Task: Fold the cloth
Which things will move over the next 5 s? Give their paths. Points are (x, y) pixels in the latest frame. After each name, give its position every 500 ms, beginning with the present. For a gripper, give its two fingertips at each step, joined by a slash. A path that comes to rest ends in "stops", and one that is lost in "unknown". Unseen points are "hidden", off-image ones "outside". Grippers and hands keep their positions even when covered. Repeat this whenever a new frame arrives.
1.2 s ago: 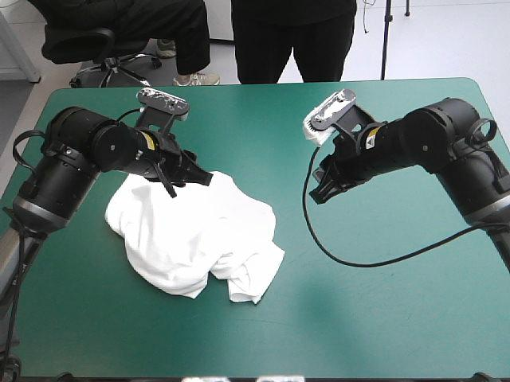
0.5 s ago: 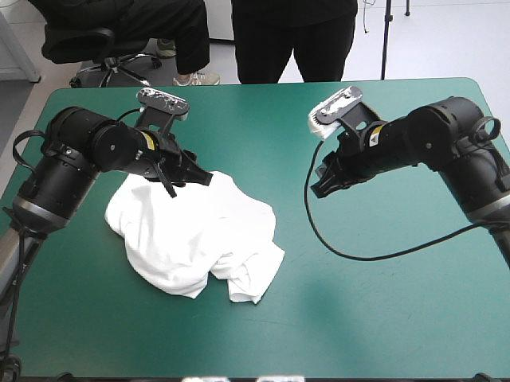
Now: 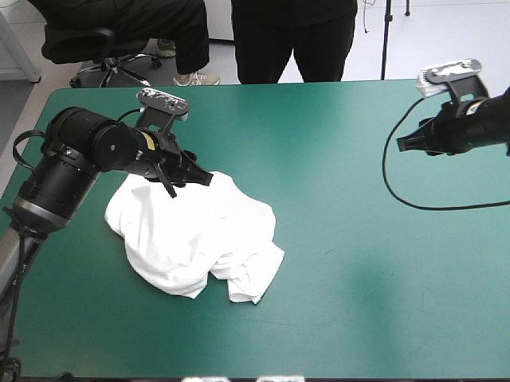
white cloth: (195, 232) (195, 232) (195, 232) (196, 233) (204, 235) (236, 240) (280, 244) stops
left gripper: (153, 179)/(182, 185) (158, 183)/(188, 191) (163, 192)/(195, 201) (168, 218)/(197, 227) (186, 225)/(202, 230) (227, 229)/(231, 231) (271, 219)/(283, 226) (240, 194)/(264, 206) (162, 169)/(190, 175) (165, 181)/(196, 188) (181, 193)/(210, 201)
right gripper: (430, 154)/(459, 149) (457, 151)/(487, 148) (468, 149)/(498, 147) (464, 146)/(494, 144) (461, 146)/(491, 143) (460, 146)/(491, 143) (459, 146)/(489, 143) (436, 156)/(464, 149) (405, 193)/(431, 177) (415, 198)/(442, 182) (418, 197)/(445, 181)

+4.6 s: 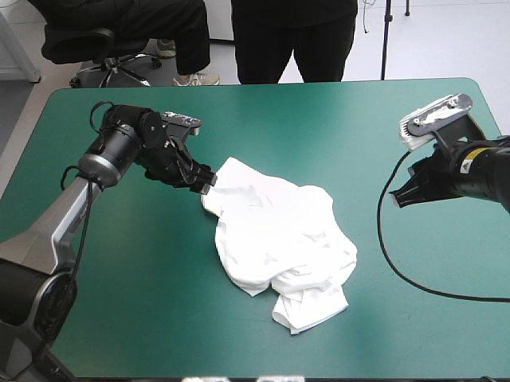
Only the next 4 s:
white cloth: (280, 242) (280, 242) (280, 242) (280, 242) (280, 242) (280, 242) (281, 242) (282, 215) (282, 164)
left gripper: (168, 184)/(199, 192) (184, 195)/(212, 203) (203, 203)/(215, 207) (210, 205)/(214, 207) (211, 206)/(215, 207) (211, 206)/(215, 208) (211, 206)/(215, 208) (186, 177)/(191, 179) (141, 122)/(146, 124)
right gripper: (418, 198)/(445, 182) (418, 197)/(445, 181) (416, 193)/(443, 180) (404, 220)/(431, 209) (383, 242)/(407, 231) (359, 254)/(380, 242) (350, 256)/(361, 250) (369, 206)/(373, 204) (406, 114)/(412, 111)

